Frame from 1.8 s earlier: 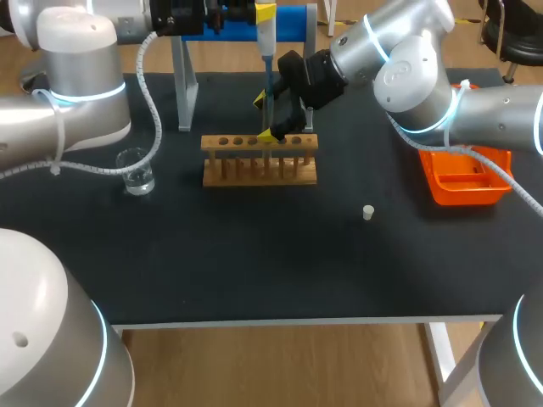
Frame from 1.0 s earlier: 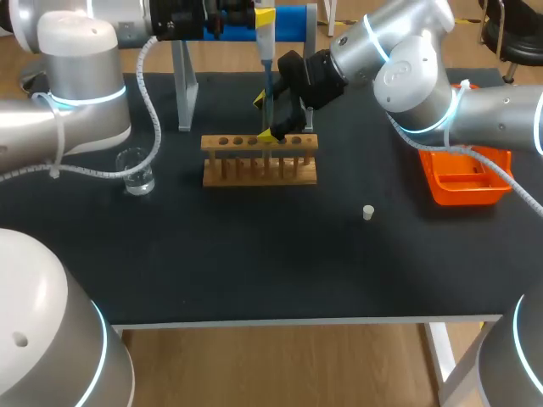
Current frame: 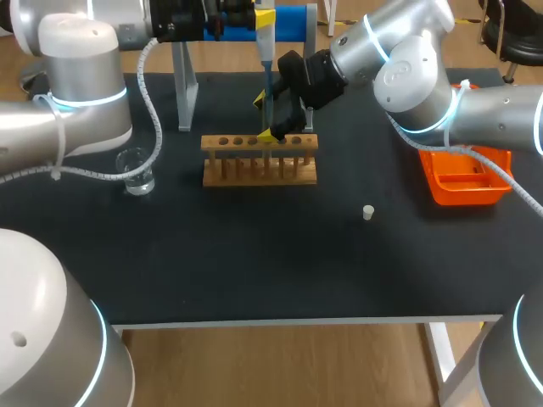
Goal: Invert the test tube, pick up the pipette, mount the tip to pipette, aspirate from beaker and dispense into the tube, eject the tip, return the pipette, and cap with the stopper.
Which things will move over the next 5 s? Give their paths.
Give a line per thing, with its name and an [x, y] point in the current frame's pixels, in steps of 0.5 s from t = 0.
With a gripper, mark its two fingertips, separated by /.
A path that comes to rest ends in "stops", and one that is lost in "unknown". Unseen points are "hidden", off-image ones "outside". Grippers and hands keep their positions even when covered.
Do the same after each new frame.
robot's right gripper: [257, 139]/[253, 109] [262, 138]/[259, 108] [292, 134]/[290, 103] [327, 100]/[332, 66] [350, 71]/[359, 33] [350, 50]/[360, 12] outside outside outside outside outside

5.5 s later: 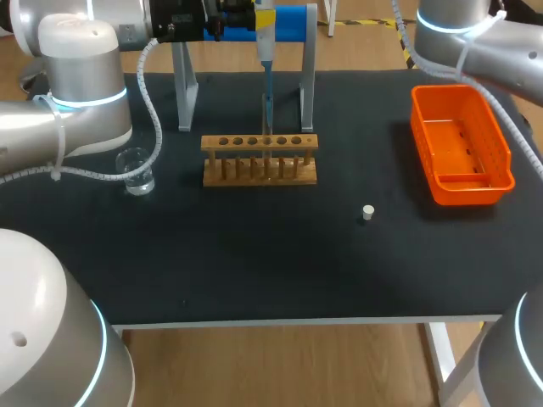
robot's right gripper: outside outside outside outside outside outside [333, 51]/[326, 17] [325, 99]/[317, 65] [294, 119]/[286, 90] [274, 130]/[268, 102] [266, 138]/[262, 108]

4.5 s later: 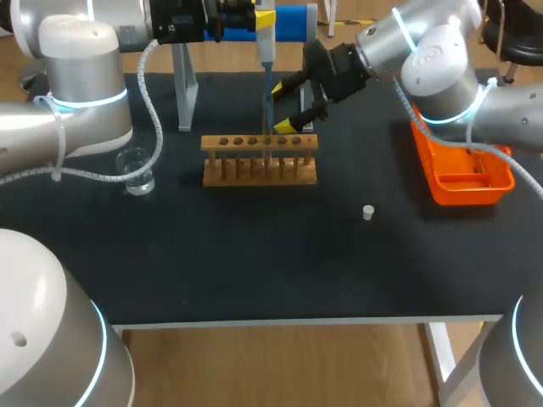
white and blue pipette with tip: [266, 42] [266, 42] [266, 42] [266, 42] [266, 42] [266, 41] [267, 37] [267, 31] [267, 24] [268, 16] [268, 11]
robot's left gripper: [273, 6]/[275, 13] [273, 6]/[275, 13] [273, 6]/[275, 13] [273, 6]/[275, 13] [273, 6]/[275, 13] [273, 6]/[275, 13] [273, 1]/[276, 8] outside/[276, 2] outside outside outside
robot's right gripper: [274, 130]/[268, 102] [266, 138]/[262, 108] [259, 142]/[257, 114] stops

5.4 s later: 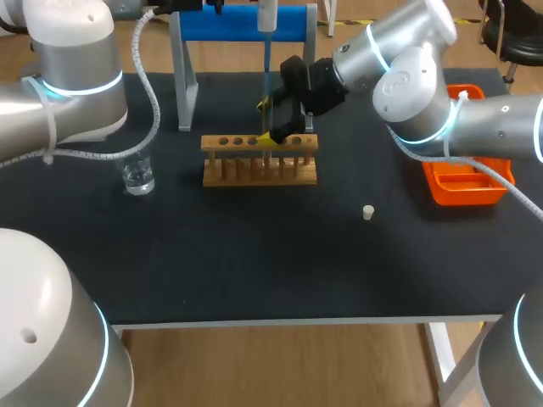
white and blue pipette with tip: [267, 8] [263, 2] [238, 24] [230, 66] [242, 104] [257, 120] [260, 120] [257, 120] stops
robot's left gripper: outside outside outside [230, 27]/[235, 35] [249, 78]/[253, 87] [264, 88]/[268, 98] [270, 90]/[272, 100] [264, 88]/[267, 99] stops
robot's right gripper: [257, 142]/[256, 113] [257, 142]/[256, 113] [257, 142]/[256, 113] [257, 142]/[256, 113] [257, 142]/[256, 113] [257, 142]/[256, 113] [257, 142]/[256, 113] [257, 142]/[256, 113] [257, 142]/[256, 113] [287, 144]/[285, 114] [317, 148]/[312, 113]

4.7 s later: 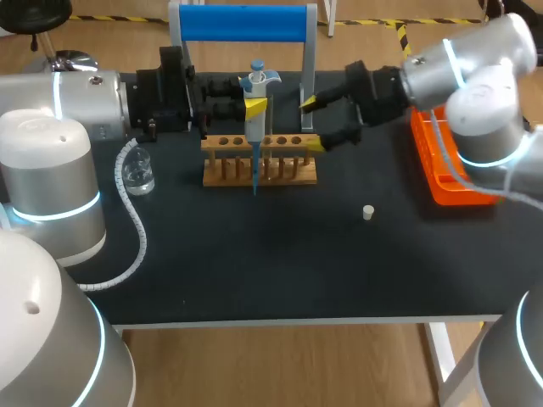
white and blue pipette with tip: [255, 120] [255, 120] [255, 120] [255, 120] [255, 120] [255, 120] [255, 120] [255, 120] [256, 120] [273, 117] [316, 110]
robot's left gripper: [263, 89]/[266, 99] [263, 89]/[266, 99] [263, 89]/[266, 99] [263, 89]/[266, 99] [263, 89]/[266, 99] [263, 89]/[266, 99] [263, 89]/[266, 99] [263, 89]/[266, 99] [263, 89]/[266, 99] [261, 81]/[269, 107] [259, 76]/[271, 113]
robot's right gripper: [300, 146]/[297, 114] [322, 152]/[315, 115] [304, 153]/[296, 118] [276, 146]/[271, 114] [259, 137]/[257, 111] [251, 133]/[250, 113] [244, 129]/[243, 111] [239, 128]/[238, 111] [238, 124]/[237, 114] [246, 123]/[245, 113] [300, 115]/[297, 105]

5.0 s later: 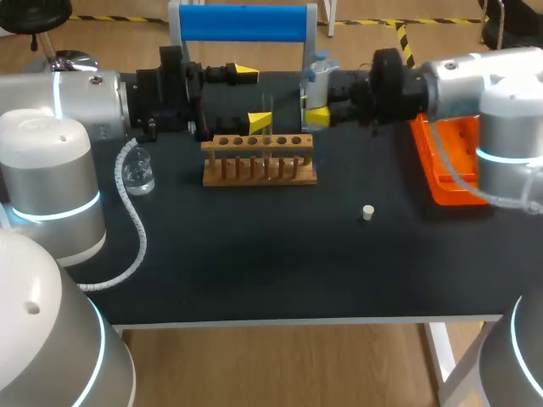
white and blue pipette with tip: [316, 110] [389, 83] [454, 58] [476, 62] [497, 67] stops
robot's left gripper: [259, 76]/[271, 113] [259, 76]/[271, 113] [259, 76]/[271, 113] [259, 76]/[271, 113] [259, 76]/[271, 113] [259, 76]/[271, 113] [259, 76]/[271, 113] [259, 76]/[271, 113] [273, 68]/[285, 104] [343, 28]/[357, 63] [410, 17]/[426, 47]
robot's right gripper: [300, 115]/[297, 105] [374, 89]/[371, 80] [440, 66]/[435, 58] [482, 64]/[477, 55] [487, 66]/[482, 57] stops

